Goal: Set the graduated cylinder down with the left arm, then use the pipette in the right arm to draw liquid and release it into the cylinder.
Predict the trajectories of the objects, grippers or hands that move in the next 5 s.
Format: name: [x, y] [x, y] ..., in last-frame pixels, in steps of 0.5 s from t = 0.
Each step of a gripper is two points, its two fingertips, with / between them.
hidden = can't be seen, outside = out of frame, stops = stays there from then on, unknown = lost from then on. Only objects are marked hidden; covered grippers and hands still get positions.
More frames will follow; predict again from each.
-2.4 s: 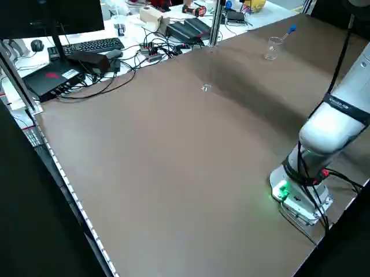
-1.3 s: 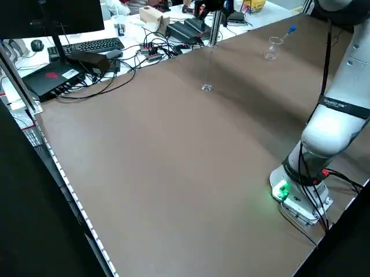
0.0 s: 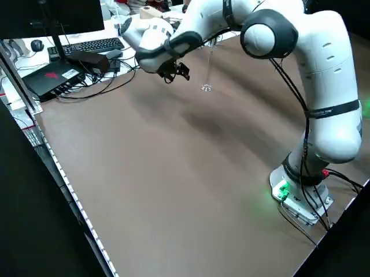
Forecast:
robot's left gripper: [187, 78]/[172, 79] [194, 86]/[181, 83] [208, 92]/[199, 85] [213, 86]/[202, 79] [214, 85]/[203, 79] [214, 85]/[203, 78] [213, 84]/[204, 78] [213, 83]/[208, 80] [213, 82]/[209, 79] [215, 79]/[211, 77] [219, 75]/[215, 72]
robot's right gripper: [306, 18]/[304, 15] [299, 26]/[297, 24] [296, 31]/[295, 28] [294, 31]/[292, 28] [293, 30]/[292, 28] [293, 29]/[292, 28] [292, 26]/[292, 25] [293, 27]/[293, 26] [295, 22]/[294, 22] [295, 23]/[295, 22] [296, 25]/[295, 25]

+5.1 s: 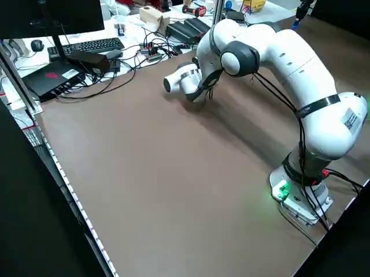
robot's left gripper: [219, 74]/[216, 72] [228, 63]/[225, 61] [244, 62]/[240, 60] [251, 63]/[247, 61] [253, 66]/[249, 63] [256, 67]/[249, 62] [254, 68]/[243, 62] [239, 69]/[227, 63] [226, 65]/[214, 61] [224, 54]/[210, 53] [231, 32]/[212, 37]

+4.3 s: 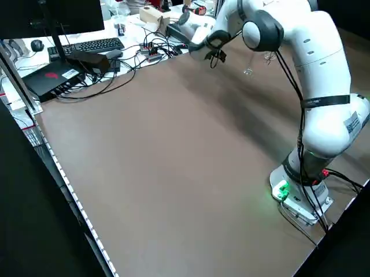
pipette with blue bulb: hidden hidden [284, 33] [286, 30] [288, 26] [290, 23] [289, 23] [289, 19] [289, 13] [288, 11] [286, 11]
robot's left gripper: [223, 60]/[210, 57] [227, 40]/[210, 43] [233, 17]/[213, 22] [241, 7]/[221, 12] [236, 8]/[217, 13] [236, 8]/[217, 13] [235, 8]/[217, 12] [234, 5]/[217, 9] [233, 4]/[217, 10] [230, 3]/[215, 10] [229, 5]/[214, 11]
robot's right gripper: [293, 27]/[291, 27] [292, 25]/[291, 25] [295, 21]/[293, 20] [298, 17]/[296, 17] [299, 13]/[298, 12] [303, 8]/[301, 7] [304, 5]/[303, 4] [305, 3]/[304, 1] outside outside outside

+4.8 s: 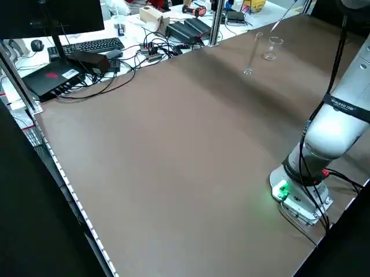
pipette with blue bulb: [287, 12] [284, 9] [280, 8] [277, 12] [276, 15] stops
robot's right gripper: outside outside outside outside outside outside outside outside stops

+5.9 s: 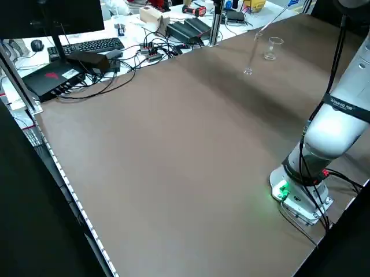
pipette with blue bulb: [278, 16] [283, 14] [288, 13] [288, 22] [288, 30] [285, 31] [283, 32] [281, 34] [281, 38] stops
robot's left gripper: [234, 8]/[218, 13] [235, 10]/[219, 14] [235, 11]/[219, 14] [231, 9]/[215, 14] [228, 5]/[212, 9] [227, 2]/[211, 7] [221, 10]/[205, 14] [227, 13]/[211, 16] stops
robot's right gripper: [295, 2]/[294, 1] outside [302, 0]/outside [305, 5]/[304, 5] [301, 15]/[300, 15] [296, 23]/[295, 23] [296, 23]/[294, 24] [291, 21]/[290, 22] [292, 21]/[289, 22] [292, 20]/[289, 21] [301, 9]/[298, 10]

